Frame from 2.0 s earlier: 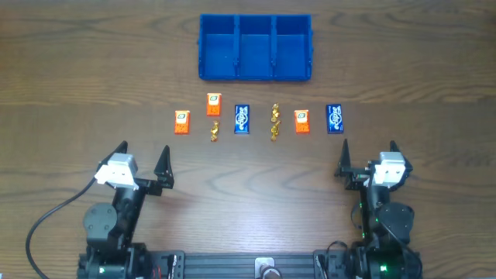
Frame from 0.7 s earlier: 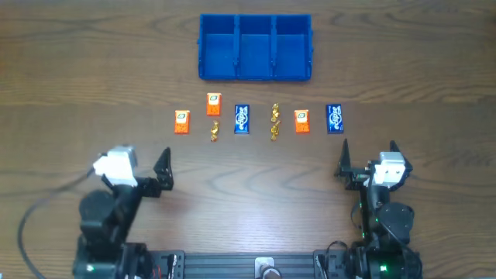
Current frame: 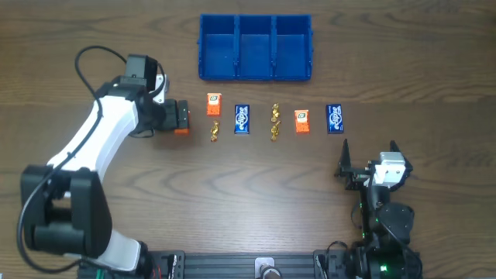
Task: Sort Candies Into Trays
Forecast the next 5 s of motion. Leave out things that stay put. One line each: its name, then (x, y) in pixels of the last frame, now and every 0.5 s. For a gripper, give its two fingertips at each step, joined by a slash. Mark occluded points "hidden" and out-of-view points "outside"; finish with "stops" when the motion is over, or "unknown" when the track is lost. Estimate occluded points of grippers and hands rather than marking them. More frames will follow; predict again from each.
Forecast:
orange Tic Tac box: (182, 122) hidden (182, 122) hidden hidden hidden hidden hidden (219, 59) stops
robot's left gripper: (153, 120)/(187, 117) (167, 121)/(198, 125) (177, 120)/(188, 121) (199, 25)/(213, 26) (209, 31)/(222, 32) (205, 32)/(217, 32) (209, 38)/(223, 39) (198, 25)/(244, 28) (193, 100)/(227, 101) (201, 106)/(228, 107) (209, 106)/(220, 107)

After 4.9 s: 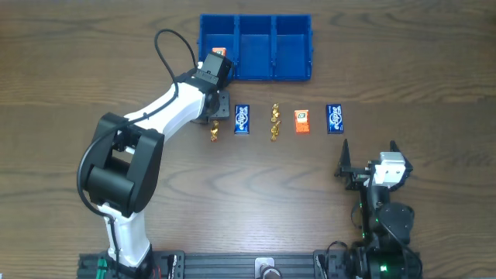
orange Tic Tac box: (301, 121) (301, 121) (301, 121) (301, 121) (301, 121) hidden hidden hidden (221, 47) (223, 52) (225, 57)
robot's left gripper: (208, 106)/(221, 107) (216, 50)/(230, 51) (206, 38)/(219, 38) (198, 38)/(233, 38) (295, 91)/(329, 94) (293, 114)/(321, 115) (298, 116)/(309, 116) (218, 6)/(233, 3) (213, 38)/(225, 39) (197, 34)/(224, 35) (116, 34)/(159, 37)

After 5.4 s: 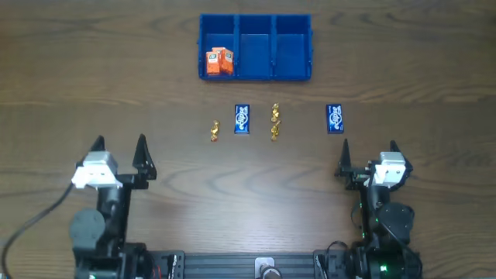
blue Eclipse mint tin: (334, 119) (334, 119) (334, 119) (334, 119) (334, 119) (333, 117) (299, 57) hidden hidden (262, 59) (262, 59)
robot's left gripper: (103, 135)/(142, 135) (119, 142)/(160, 145) stops
robot's right gripper: (347, 140)/(390, 141) (347, 140)/(390, 141) (347, 140)/(390, 141) (336, 97)/(378, 96) (319, 119)/(352, 122) (329, 121)/(342, 121) (305, 52)/(318, 51) (247, 38)/(259, 37) (249, 44)/(262, 44) (228, 50)/(270, 45) (228, 124)/(262, 122)

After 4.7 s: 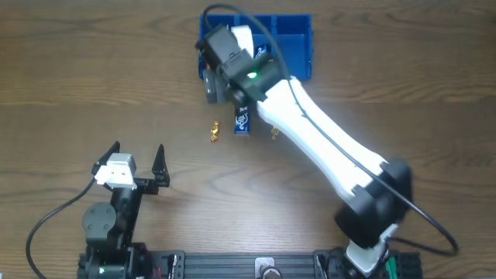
blue Eclipse mint tin: (242, 119) hidden hidden hidden hidden hidden (246, 58) stops
robot's right gripper: (217, 81)/(258, 77) (230, 127)/(263, 126) (232, 125)/(251, 125) (247, 124)/(259, 124) (251, 25)/(265, 24) (238, 43)/(274, 38) (195, 96)/(235, 88) (200, 132)/(231, 130) (208, 132)/(224, 132) (218, 129)/(223, 129) (299, 17)/(305, 18)

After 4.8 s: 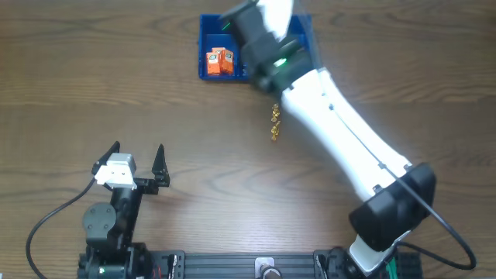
gold wrapped candy: (275, 130) (275, 130) hidden hidden hidden hidden hidden hidden hidden (287, 42) (287, 42)
robot's right gripper: (275, 28)/(282, 29) (290, 27)/(295, 27) (273, 35)/(311, 38) (260, 129)/(295, 132) (257, 128)/(290, 133) (269, 128)/(280, 130) (285, 118)/(291, 119) (289, 29)/(297, 29) (274, 32)/(311, 32) (259, 117)/(291, 118) (263, 108)/(292, 111)

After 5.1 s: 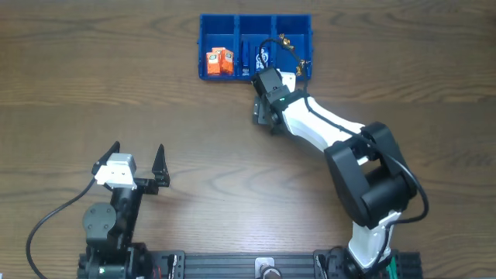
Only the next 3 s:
robot's right gripper: (264, 110)/(292, 113) (274, 109)/(282, 110) (289, 80)/(295, 81) (300, 10)/(307, 10) (286, 13)/(327, 13) (381, 112)/(434, 118) (355, 135)/(400, 136)

